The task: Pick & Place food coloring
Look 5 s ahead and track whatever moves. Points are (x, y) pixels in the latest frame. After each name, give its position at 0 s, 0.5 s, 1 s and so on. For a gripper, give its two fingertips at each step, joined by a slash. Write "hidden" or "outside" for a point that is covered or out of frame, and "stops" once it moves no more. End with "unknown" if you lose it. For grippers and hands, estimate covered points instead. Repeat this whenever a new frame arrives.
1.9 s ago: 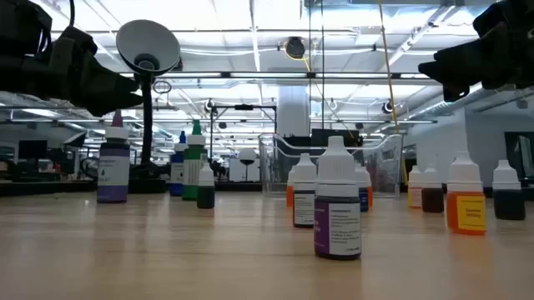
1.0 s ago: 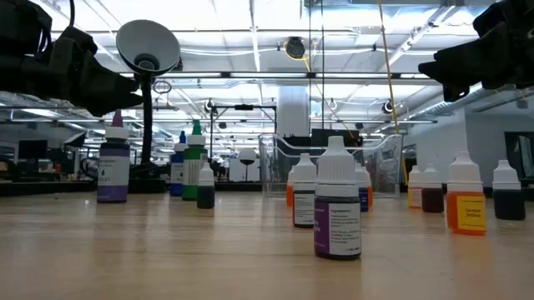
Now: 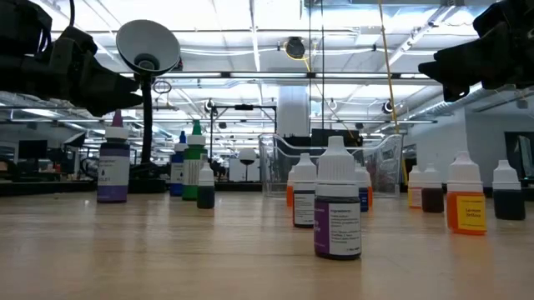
dark green food coloring bottle: (507, 191) (507, 191) (507, 191) (507, 191) (507, 191) (507, 191) (507, 191) (509, 191) (506, 191) (496, 190) hidden
robot's right gripper: (433, 48)/(423, 57) (433, 48)/(423, 57) (434, 12)/(423, 28) (427, 8)/(418, 31) (462, 43)/(471, 58) outside (500, 163)/(503, 159) (503, 183)/(506, 178) (510, 183)/(511, 180) (497, 180)/(497, 179) (434, 90)/(434, 93)

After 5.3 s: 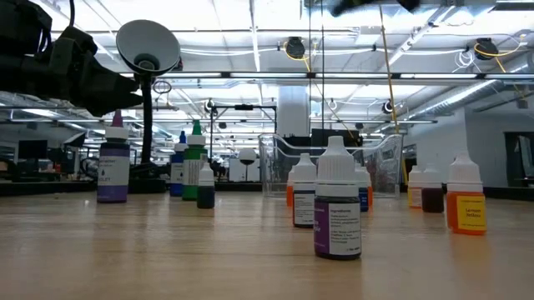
dark green food coloring bottle: hidden (290, 57) (325, 107) hidden hidden hidden hidden hidden hidden hidden hidden
robot's right gripper: outside/(341, 1) (276, 17)/(278, 19) (340, 117)/(341, 117) (346, 164)/(348, 163) (348, 172)/(350, 172) (349, 174)/(356, 172) (333, 94)/(340, 103) outside/(453, 20) outside outside outside

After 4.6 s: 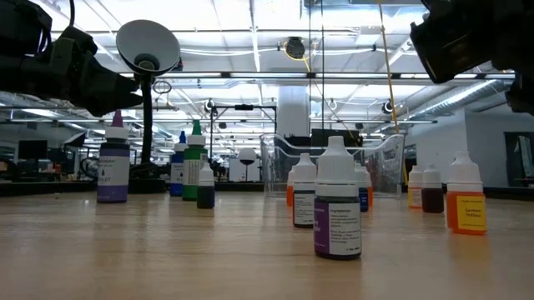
dark food coloring bottle: hidden hidden hidden hidden hidden hidden hidden (371, 153) (371, 159) (370, 169) (370, 178)
robot's right gripper: outside outside outside (495, 96)/(493, 102) outside (270, 9)/(271, 10) (331, 120)/(332, 120) (370, 137)/(372, 137) (367, 159)/(368, 159) (368, 174)/(370, 174) (363, 163)/(369, 163)

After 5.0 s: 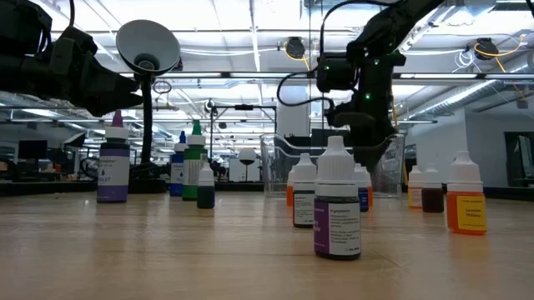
dark red food coloring bottle: (432, 189) (432, 189) (432, 189) (432, 189) (429, 189) (424, 188) stops
robot's right gripper: (363, 163)/(369, 163) (347, 96)/(351, 104) (408, 92)/(400, 100) (439, 131)/(430, 133) (450, 158)/(437, 158) (457, 157)/(441, 160) (460, 159)/(445, 161) (431, 159)/(421, 160) (426, 171)/(415, 170) (423, 174)/(412, 173) (423, 175)/(412, 174)

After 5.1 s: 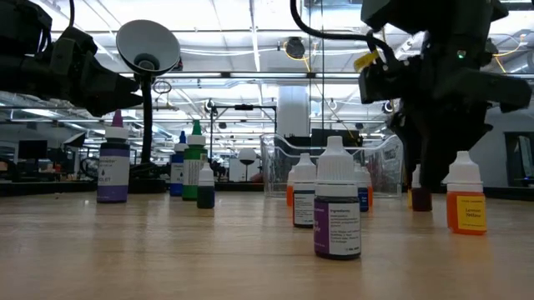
dark red food coloring bottle: (421, 188) (421, 188) (423, 189) (397, 151) (361, 130) (331, 137) (316, 156) hidden hidden hidden hidden
robot's right gripper: (426, 180)/(415, 179) (428, 186)/(417, 184) (429, 186)/(422, 185) (413, 177)/(410, 177) (298, 39)/(300, 42) (316, 109)/(318, 109) (316, 159)/(318, 159) (316, 172)/(318, 172) (318, 180)/(323, 179) (320, 130)/(326, 133) (392, 108)/(396, 112)

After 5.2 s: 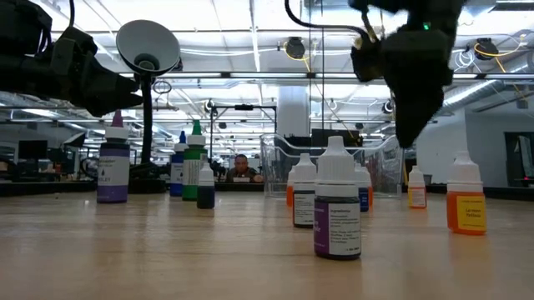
yellow food coloring bottle: (416, 187) (416, 187) (411, 180) (406, 173) (400, 166) (322, 88) hidden hidden hidden hidden hidden
robot's right gripper: (401, 136)/(404, 140) (416, 167)/(418, 171) (411, 178)/(411, 179) (408, 177)/(408, 178) (392, 152)/(393, 153) (306, 61)/(307, 63) (322, 149)/(324, 149) (315, 174)/(316, 174) (312, 171)/(316, 171) (304, 98)/(307, 103) (367, 8)/(363, 26)

